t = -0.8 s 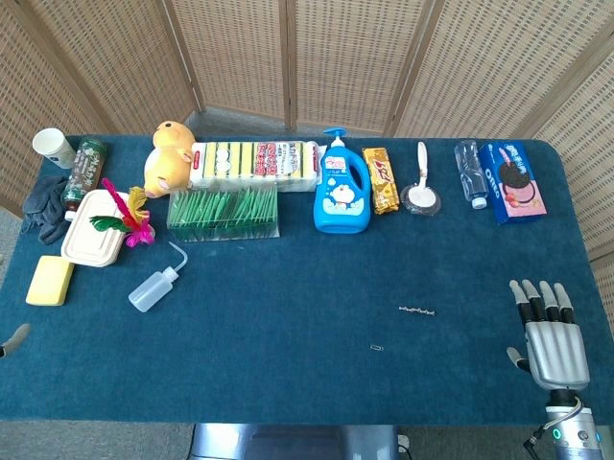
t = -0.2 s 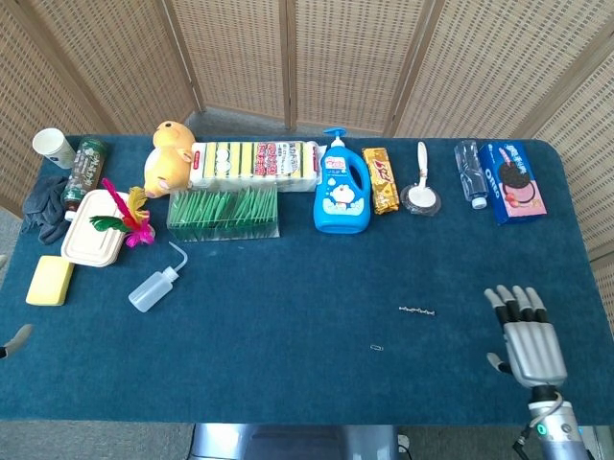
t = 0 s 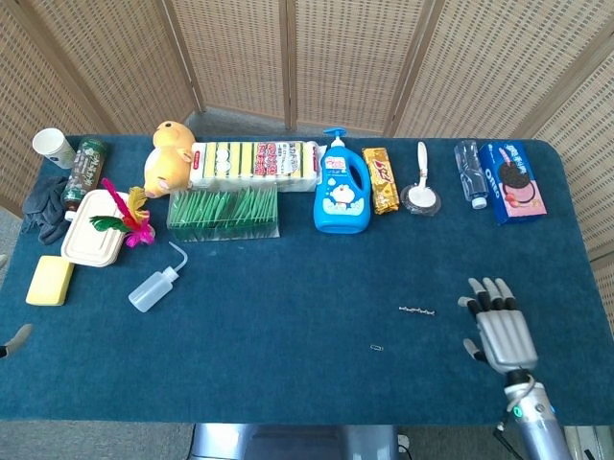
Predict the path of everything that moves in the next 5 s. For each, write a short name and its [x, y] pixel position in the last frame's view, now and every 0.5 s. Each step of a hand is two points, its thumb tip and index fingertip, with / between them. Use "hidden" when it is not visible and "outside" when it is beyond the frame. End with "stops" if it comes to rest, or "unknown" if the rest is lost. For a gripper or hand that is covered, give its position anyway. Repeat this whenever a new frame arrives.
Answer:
right robot hand: [467, 342]/[460, 303] [417, 326]/[412, 302] [388, 321]/[384, 302] [394, 318]/[390, 300] [401, 315]/[397, 298] [408, 316]/[403, 295] [410, 315]/[406, 298] [411, 316]/[408, 306] stops

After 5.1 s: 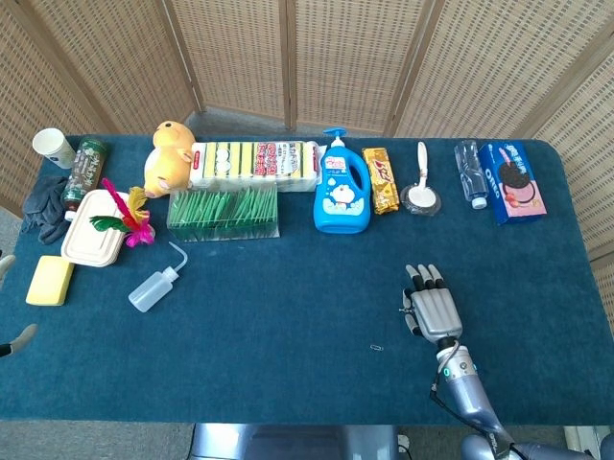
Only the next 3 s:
small silver beaded metal rod: [417, 311] [416, 310] [410, 310] [396, 313] [371, 327] [352, 345] [346, 344]
right robot hand: [408, 315]/[408, 308] [407, 314]/[407, 307] [401, 314]/[401, 307] [388, 316]/[387, 310] [367, 330]/[365, 323] [349, 348]/[346, 341] [343, 347]/[340, 340]

